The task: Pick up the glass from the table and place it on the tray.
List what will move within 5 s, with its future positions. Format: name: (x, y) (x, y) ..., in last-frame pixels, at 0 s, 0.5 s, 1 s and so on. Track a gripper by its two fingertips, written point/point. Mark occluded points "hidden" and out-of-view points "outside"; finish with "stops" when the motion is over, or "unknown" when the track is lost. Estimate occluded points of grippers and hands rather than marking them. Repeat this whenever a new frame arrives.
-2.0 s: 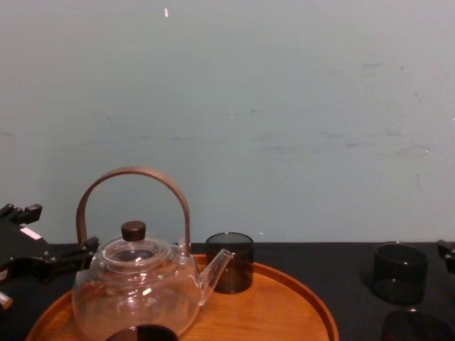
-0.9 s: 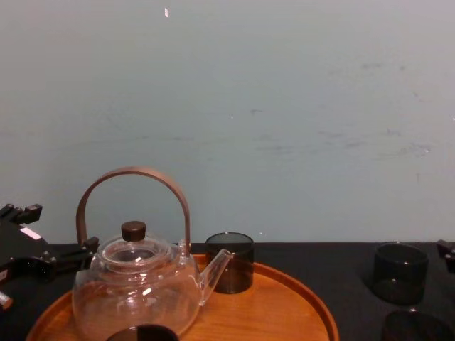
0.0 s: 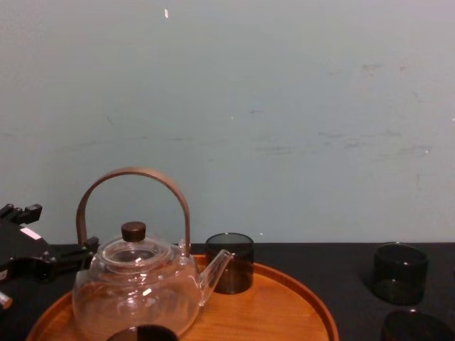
dark smoked glass cup: (417, 337) (417, 337) (417, 337) (417, 337) (416, 337) (414, 336) (414, 336) (412, 335) (409, 335) (378, 320) (347, 305)
right gripper: outside outside outside outside outside outside outside outside (377, 340)/(421, 340) (346, 334)/(390, 319) (314, 327)/(358, 299)

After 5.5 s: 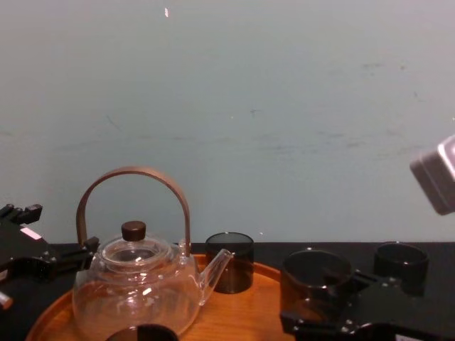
dark smoked glass cup: (316, 291) (281, 302) (252, 313) (245, 322) (238, 331) (235, 336) stops
right gripper: (283, 320)/(327, 279) (250, 332)/(294, 291) (222, 340)/(266, 303) (215, 340)/(259, 315) (209, 340)/(252, 327) (203, 340)/(249, 334) (210, 340)/(259, 340) outside outside (397, 330)/(424, 314) (439, 312)/(454, 282)

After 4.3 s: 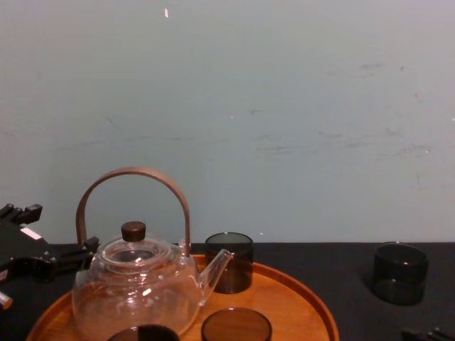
right gripper: (363, 340)/(403, 335) (448, 315)/(454, 284) (424, 309)/(454, 280) (409, 296)/(454, 271) (397, 294)/(444, 276) (386, 291)/(430, 274) (378, 285)/(418, 269) (374, 283)/(413, 266) (373, 281)/(411, 265) (374, 280)/(412, 264) (377, 281)/(414, 264)

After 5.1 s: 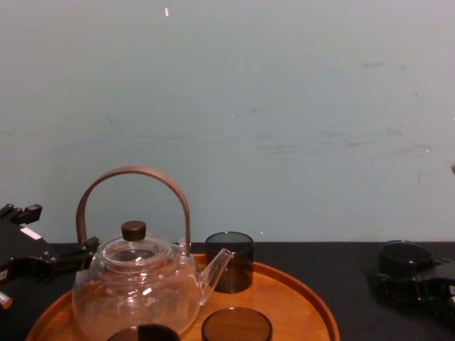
dark smoked glass cup: (404, 272) (401, 262) (391, 249) (382, 243) (373, 236) (360, 236) (345, 243) (334, 249) (326, 256) (311, 261) (298, 264)
right gripper: (378, 281)/(415, 264) (375, 273)/(414, 256) (363, 261)/(405, 240) (354, 255)/(396, 233) (344, 250)/(386, 226) (330, 251)/(372, 225) (316, 257)/(358, 231) (305, 266)/(346, 238) (298, 272)/(339, 245) (284, 277)/(325, 250) (271, 281)/(312, 254)

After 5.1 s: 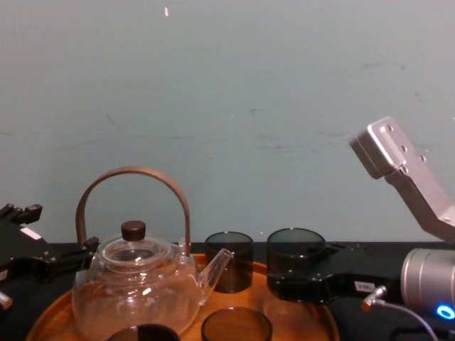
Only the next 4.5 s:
dark smoked glass cup: (296, 264) (282, 271) (278, 280) (276, 285) (276, 289) (275, 293) (275, 297) stops
right gripper: (269, 282)/(310, 254) (255, 288)/(296, 261) (251, 297)/(292, 269) (249, 301)/(290, 274) (248, 305)/(291, 278) (248, 311)/(293, 281) (247, 317)/(295, 285) (278, 309)/(327, 279) (331, 292)/(379, 266) (373, 279)/(420, 256)

